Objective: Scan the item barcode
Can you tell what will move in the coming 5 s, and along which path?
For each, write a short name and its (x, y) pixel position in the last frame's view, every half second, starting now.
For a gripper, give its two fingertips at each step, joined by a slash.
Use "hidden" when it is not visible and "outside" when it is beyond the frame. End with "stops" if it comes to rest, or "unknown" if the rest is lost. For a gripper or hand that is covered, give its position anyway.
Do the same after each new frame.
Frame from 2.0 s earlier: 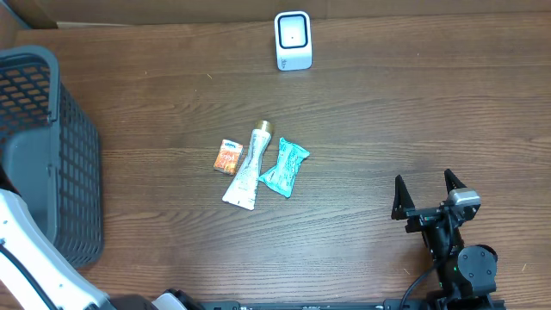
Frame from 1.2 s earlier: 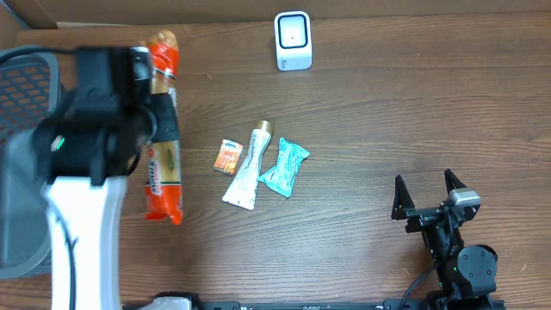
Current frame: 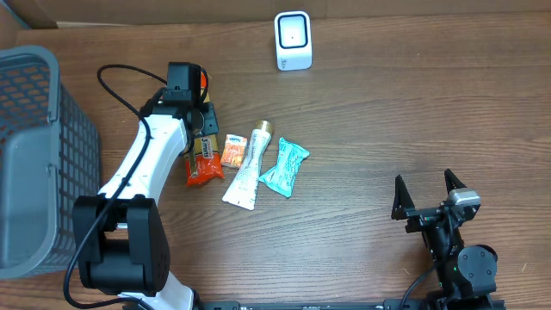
orange spaghetti pack: (200, 127) (200, 127) (200, 132) (210, 143) (221, 147) stops
small orange packet: (233, 151) (233, 151) (233, 151) (238, 152) (248, 153) stops
white tube with gold cap: (250, 166) (250, 166) (250, 166) (255, 167) (265, 169) stops
teal packet: (285, 167) (285, 167) (285, 167) (288, 167) (296, 168) (301, 170) stops
robot's left gripper: (186, 126)/(208, 121) (177, 117)/(204, 111) (189, 140)/(212, 135) (200, 154)/(220, 154) (204, 149)/(242, 151) (164, 83)/(216, 81) (74, 97)/(135, 94) (71, 108)/(127, 102) stops

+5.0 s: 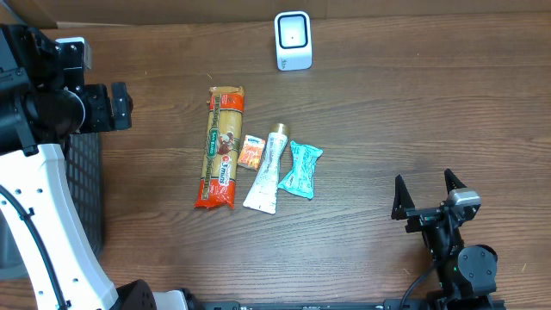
teal packet: (301, 170) (301, 170) (301, 170) (301, 170) (301, 170) (301, 170) (312, 167) (325, 165) (338, 163) (335, 162) (332, 162)
robot's right gripper: (399, 178)/(445, 171) (383, 185)/(427, 167) (364, 149)/(404, 132) (334, 112)/(344, 111) (298, 150)/(298, 150) (301, 167)/(301, 167) (299, 166)/(310, 168) (322, 125)/(349, 120) (351, 138)/(369, 130) (342, 151)/(356, 146) (340, 157)/(350, 153)

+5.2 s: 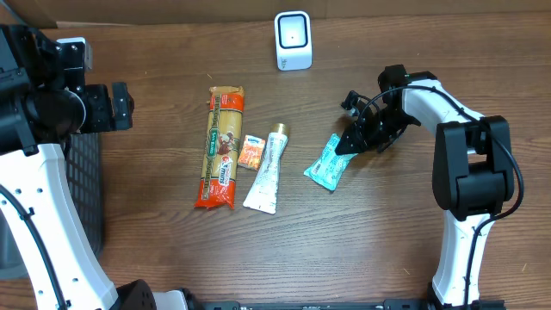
teal packet: (331, 162) (332, 148) (339, 145) (342, 151) (341, 152) (337, 152) (340, 134) (346, 110) (332, 89) (309, 27) (303, 16)
robot's right gripper: (338, 153)/(345, 151) (342, 150)/(343, 150) (365, 119)/(366, 119) (347, 150)/(369, 156) (350, 140)/(366, 143) (347, 153)/(351, 154) (352, 135)/(352, 135) (369, 107)/(370, 107) (343, 126)/(344, 126) (325, 20)/(325, 20) (310, 7)/(310, 7)

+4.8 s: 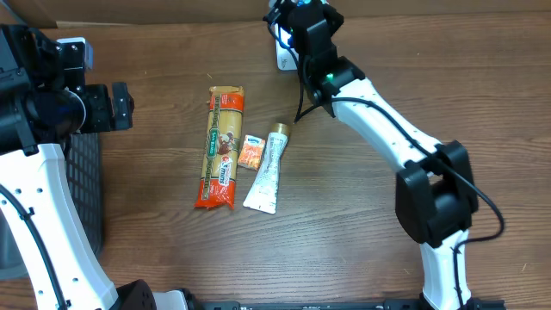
teal packet: (307, 12) (298, 21) (296, 19) (299, 14) (313, 9) (409, 77) (474, 121) (477, 131) (479, 135) stops
robot's right gripper: (315, 1)/(315, 1) (301, 13)/(301, 13) (299, 12)/(299, 11) (299, 11)/(299, 11) outside (433, 82)/(433, 83) (488, 130)/(489, 131) (468, 121)/(485, 150) (349, 113)/(374, 123) (282, 158)/(307, 164) (258, 193)/(272, 195)

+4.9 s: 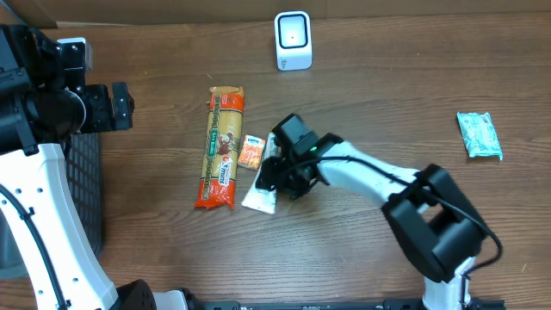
white tube with gold cap: (268, 170) (289, 168) (311, 167) (328, 166) (327, 166) (323, 164) (324, 155) (325, 146) (325, 142) (332, 139) (318, 53)
robot's right gripper: (259, 187)/(279, 190) (269, 196)/(269, 196) (330, 190)/(330, 190) (322, 178)/(343, 171) (321, 160)/(344, 164) (323, 171)/(323, 172) (326, 170)/(327, 170) (328, 147)/(329, 146) (322, 157)/(322, 157) (328, 153)/(329, 153) (319, 58)/(321, 57)

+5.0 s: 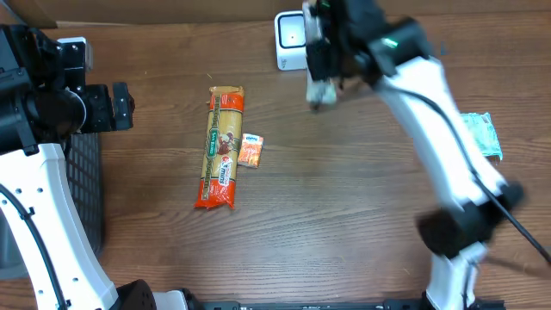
white tube with gold cap: (318, 53) (315, 31) (310, 24) (309, 27) (313, 28) (365, 48) (423, 99) (433, 134) (436, 145) (438, 148) (439, 148)
robot's right gripper: (319, 58)/(321, 57) (323, 39)/(324, 38) (315, 32)/(316, 31) (318, 32)/(318, 31) (321, 34)/(322, 33) (349, 34)/(351, 33) (424, 108)/(426, 108) (433, 145)/(435, 144) (422, 153)/(440, 150) (390, 88)/(414, 90) (278, 121)/(298, 120)

